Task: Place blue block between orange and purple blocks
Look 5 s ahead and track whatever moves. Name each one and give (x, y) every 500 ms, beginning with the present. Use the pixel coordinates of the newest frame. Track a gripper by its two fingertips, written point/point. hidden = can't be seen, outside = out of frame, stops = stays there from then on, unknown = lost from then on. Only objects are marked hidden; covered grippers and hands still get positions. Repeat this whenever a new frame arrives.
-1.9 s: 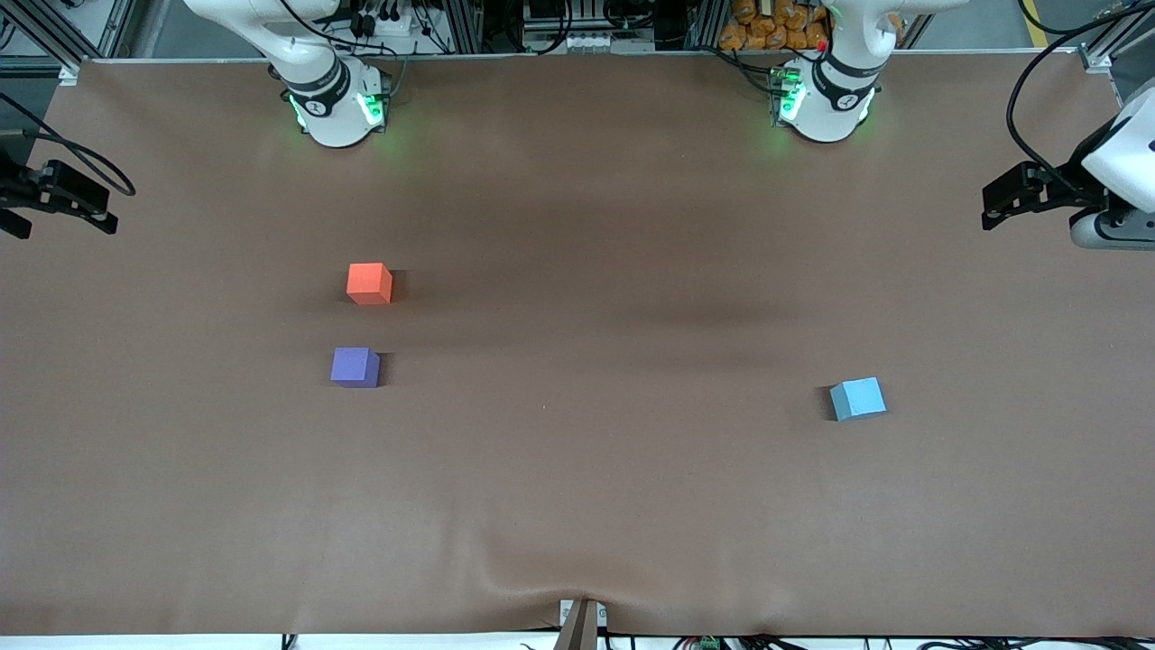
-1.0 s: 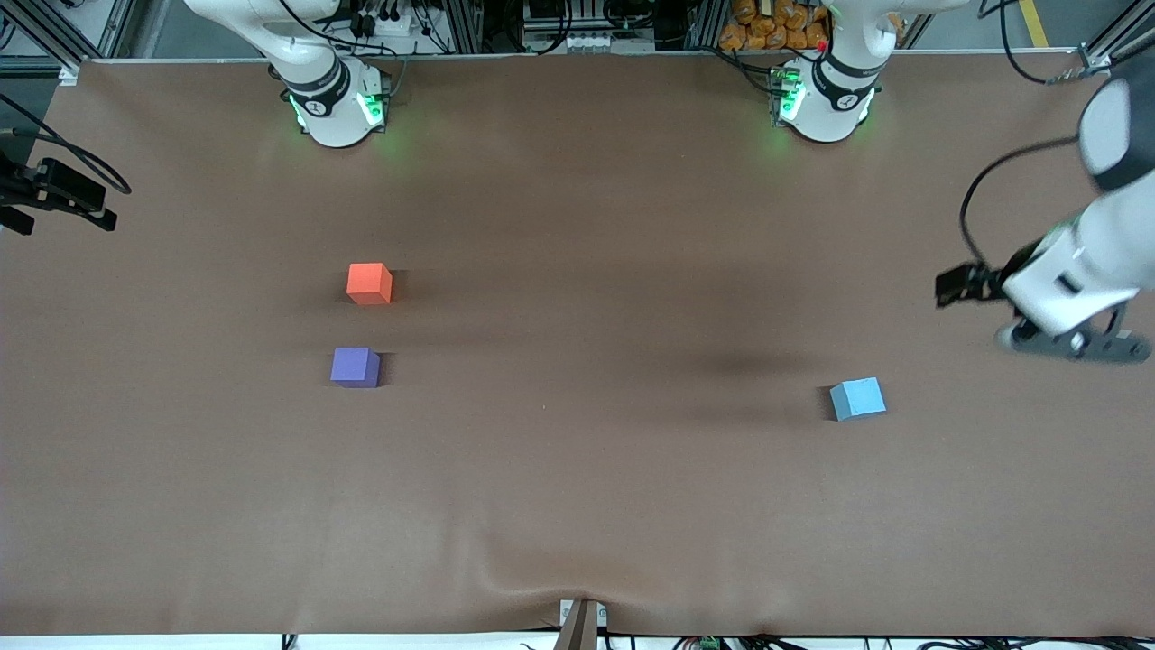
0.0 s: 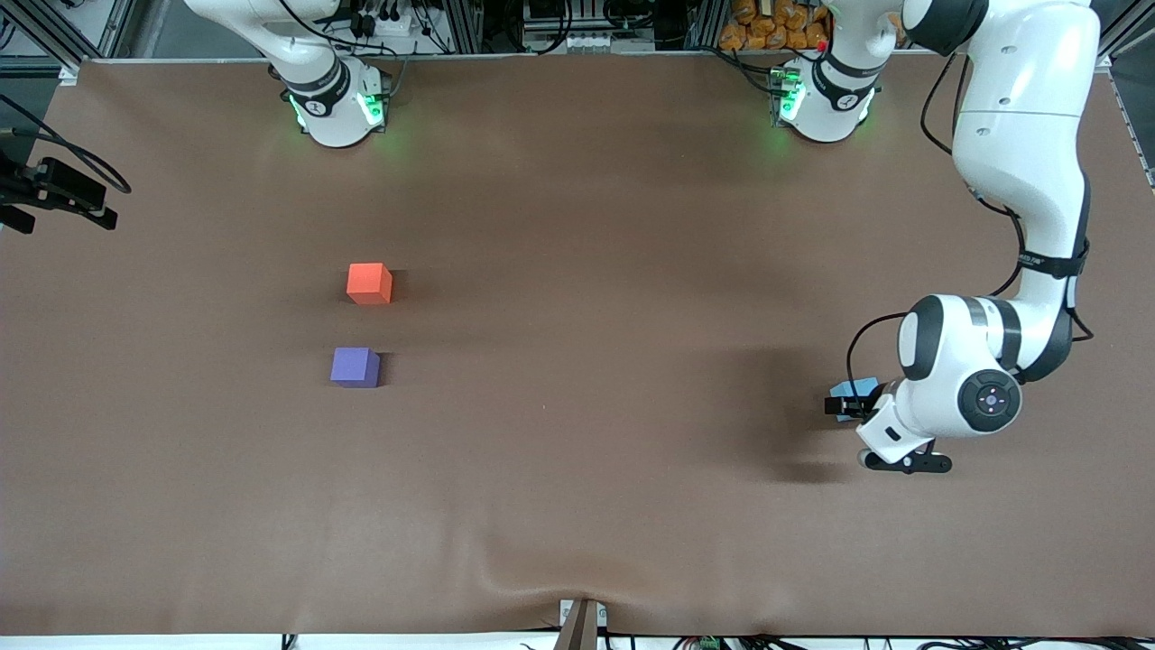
light blue block: (857, 399) (859, 394) (859, 393) (859, 392) (859, 392) hidden hidden hidden hidden (556, 294) (556, 294)
robot's left gripper: (833, 408)/(883, 409) (834, 402)/(883, 402) (847, 404)/(899, 404) (833, 387)/(881, 384) (825, 392)/(858, 392) (693, 358)/(724, 359) (581, 303)/(611, 304) (534, 290)/(571, 292) (527, 308)/(583, 309) (668, 342)/(730, 331) (829, 352)/(892, 342)
robot's right gripper: (35, 226)/(112, 223) (35, 226)/(112, 222) (36, 225)/(113, 221) (36, 225)/(113, 221) (34, 225)/(110, 221) (34, 226)/(110, 222) (37, 227)/(113, 223) (40, 228)/(115, 225) (76, 251)/(145, 248) (188, 258)/(249, 252) (381, 274)/(439, 272)

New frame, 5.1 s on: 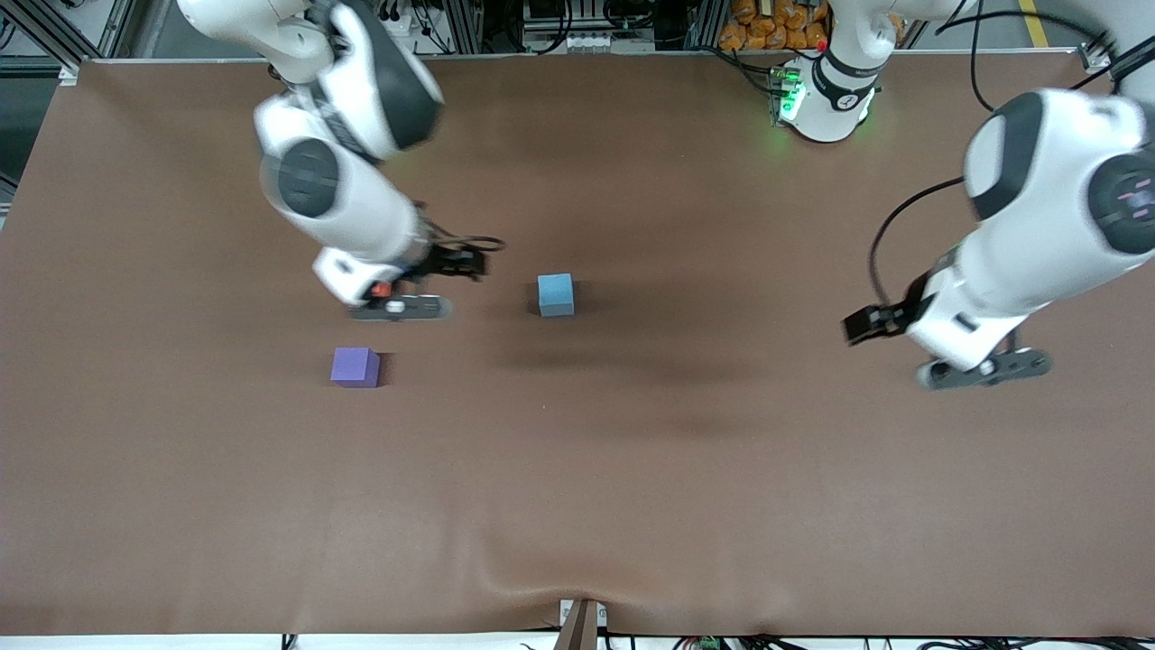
light blue block: (556, 294) (556, 294) (556, 294) (556, 294) hidden hidden (394, 307) (370, 313) (358, 316) stops
robot's left gripper: (851, 339)/(915, 331) (910, 272)/(973, 262) (936, 235)/(1006, 236) (937, 214)/(1011, 219) (934, 220)/(1009, 226) (939, 235)/(1014, 240) (957, 230)/(1033, 230) (962, 211)/(1041, 214) stops
robot's right gripper: (417, 277)/(474, 275) (514, 296)/(563, 291) (535, 291)/(582, 286) (537, 301)/(581, 295) (536, 305)/(565, 301) (451, 316)/(483, 314) (377, 316)/(408, 315) (350, 319)/(379, 317) (337, 323)/(367, 322) stops

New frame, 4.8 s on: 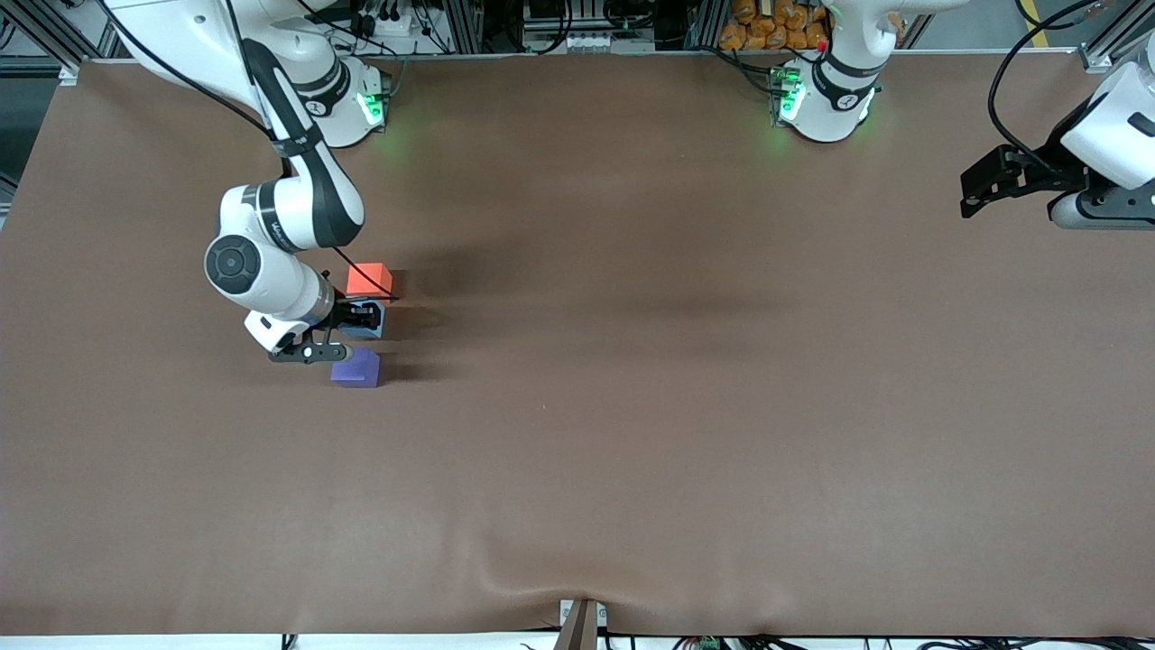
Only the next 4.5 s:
robot's right gripper: (343, 326)/(371, 325) (346, 329)/(374, 328) (348, 330)/(375, 330) (343, 330)/(376, 330) (328, 326)/(375, 325) (236, 324)/(293, 325) (100, 289)/(165, 294) (24, 243)/(107, 249) (1, 224)/(85, 228) (9, 229)/(91, 232)

